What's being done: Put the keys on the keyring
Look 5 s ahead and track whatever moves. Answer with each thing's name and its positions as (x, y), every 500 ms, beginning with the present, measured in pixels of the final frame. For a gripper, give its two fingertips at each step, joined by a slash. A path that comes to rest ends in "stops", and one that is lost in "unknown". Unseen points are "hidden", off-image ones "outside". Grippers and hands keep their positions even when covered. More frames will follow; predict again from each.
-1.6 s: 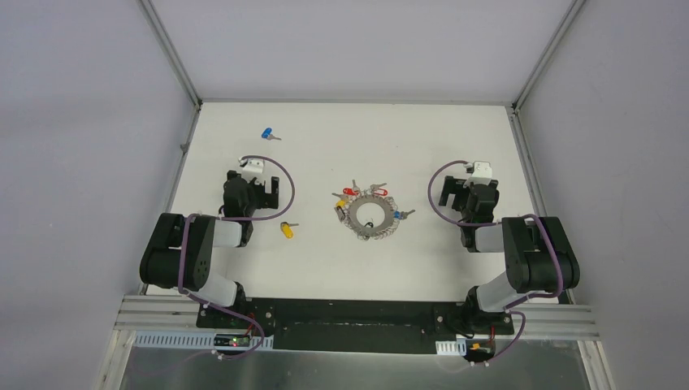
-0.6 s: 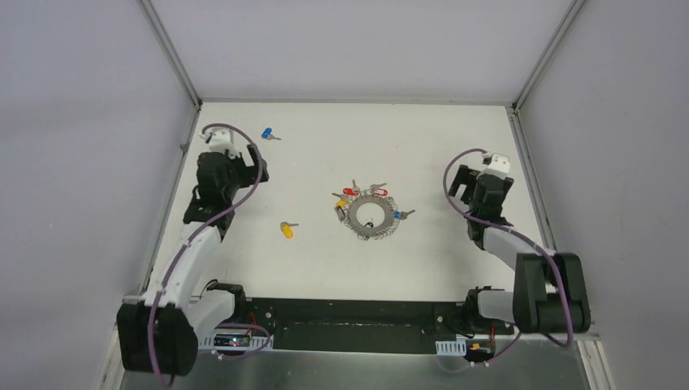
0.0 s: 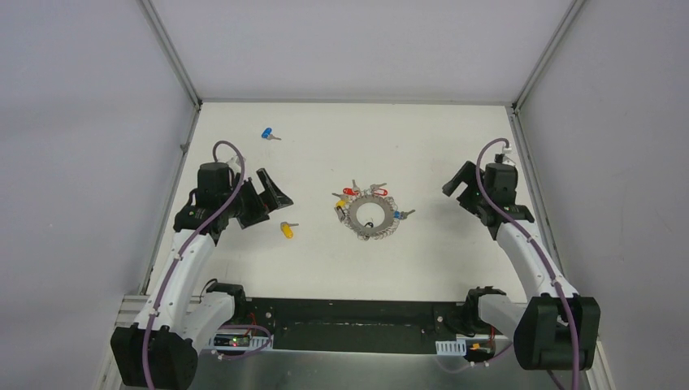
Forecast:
metal keyring disc with tagged keys: (370, 214) (370, 214) (370, 214) (370, 214) (363, 222) (356, 231) (354, 233) (354, 233) (357, 242) stops
robot's left gripper: (269, 213)/(292, 199) (297, 220)/(313, 203) (309, 227)/(325, 210) (308, 229)/(323, 212) (307, 232)/(322, 215) (307, 240)/(322, 225) (323, 257)/(341, 247) (322, 252)/(339, 244) (332, 233)/(342, 230) (318, 237)/(332, 231) (326, 251)/(335, 244)
robot's right gripper: (445, 186)/(469, 203) (402, 198)/(424, 210) (352, 206)/(375, 202) (344, 221)/(365, 218) (329, 239)/(345, 238) (344, 209)/(358, 212) (381, 209)/(391, 212) (382, 227)/(384, 228) (386, 252)/(386, 252) (383, 233)/(392, 236) (379, 240)/(386, 243)

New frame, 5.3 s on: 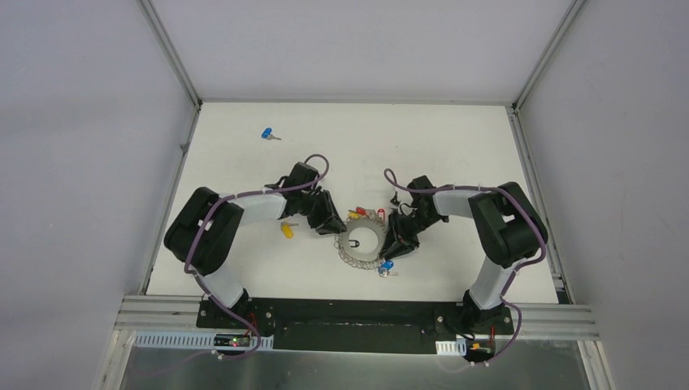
robot's left gripper: (344, 229)/(348, 226) (325, 218)/(340, 213) (325, 250)/(334, 245) (331, 244)/(339, 238) (326, 245)/(340, 236) (329, 247)/(341, 238) (331, 245)/(340, 239) (329, 247)/(340, 239) (328, 252)/(339, 244) (334, 257)/(345, 251) (330, 255)/(339, 250)
robot's right gripper: (380, 256)/(384, 258) (378, 249)/(391, 253) (385, 231)/(395, 234) (378, 253)/(383, 255) (384, 238)/(392, 242) (387, 247)/(390, 249) (385, 243)/(386, 244) (386, 230)/(388, 231) (375, 246)/(380, 247) (367, 248)/(373, 249) (352, 246)/(357, 246)

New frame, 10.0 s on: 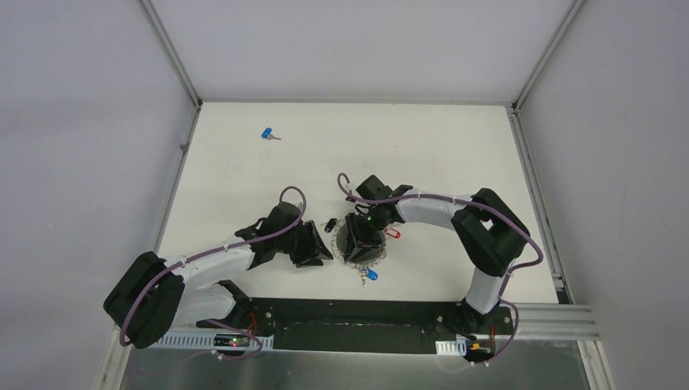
robot's left gripper: (324, 261)/(333, 256) (324, 261)/(333, 256) (329, 260)/(336, 256) (348, 252)/(354, 249) (338, 247)/(347, 244) (349, 268)/(358, 265) (352, 261)/(358, 259) (354, 259)/(355, 259) (347, 254)/(347, 254) (337, 257)/(342, 256) (338, 257)/(347, 255)
robot's right gripper: (345, 259)/(351, 260) (336, 251)/(342, 251) (350, 249)/(356, 250) (364, 241)/(370, 242) (370, 249)/(376, 249) stops

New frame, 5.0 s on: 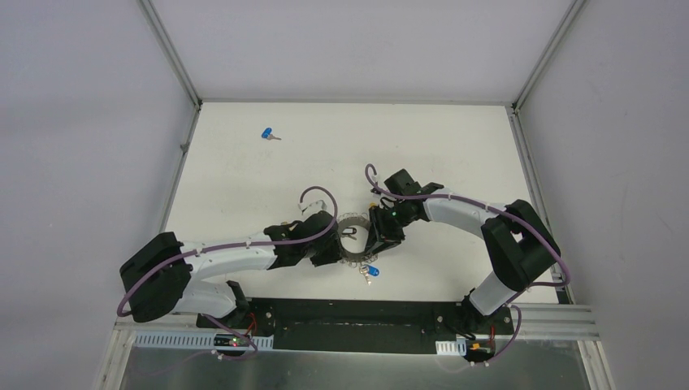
robot's left gripper: (337, 258)/(347, 255) (338, 255)/(346, 253) (323, 254)/(331, 252) (317, 259)/(326, 256) (318, 264)/(326, 261) (320, 263)/(328, 259) (327, 262)/(335, 259) (328, 257)/(336, 255) (321, 256)/(330, 254) stops
robot's right gripper: (366, 251)/(373, 252) (357, 245)/(364, 246) (356, 252)/(361, 250) (355, 261)/(361, 257) (356, 252)/(362, 250) (341, 246)/(346, 245) (341, 250)/(346, 250) (341, 252)/(346, 253) (339, 255)/(345, 255) (334, 250)/(340, 251) (348, 265)/(354, 263)

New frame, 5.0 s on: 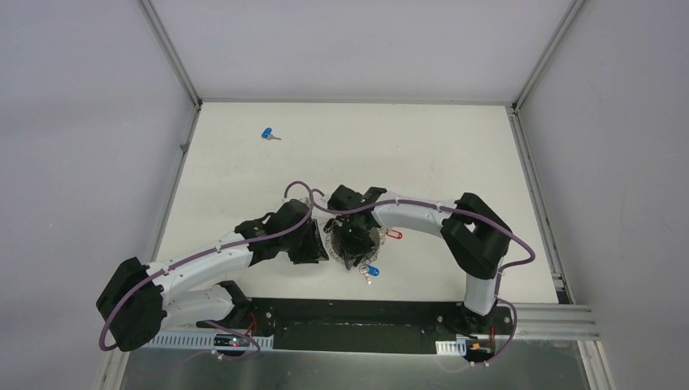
robot's left gripper: (319, 259)/(328, 257) (318, 261)/(327, 259) (317, 262)/(326, 260) (316, 263)/(325, 261) (316, 263)/(325, 261) (316, 260)/(325, 258) (313, 244)/(321, 243) (310, 243)/(318, 242) (312, 246)/(322, 245) (314, 254)/(323, 252) (323, 266)/(331, 263)
robot's right gripper: (349, 266)/(354, 264) (348, 264)/(354, 260) (351, 264)/(357, 261) (357, 259)/(358, 258) (358, 254)/(359, 254) (358, 245)/(359, 245) (362, 240)/(363, 240) (366, 237)/(366, 237) (366, 256)/(371, 254) (366, 242)/(383, 238) (374, 245)/(385, 244)

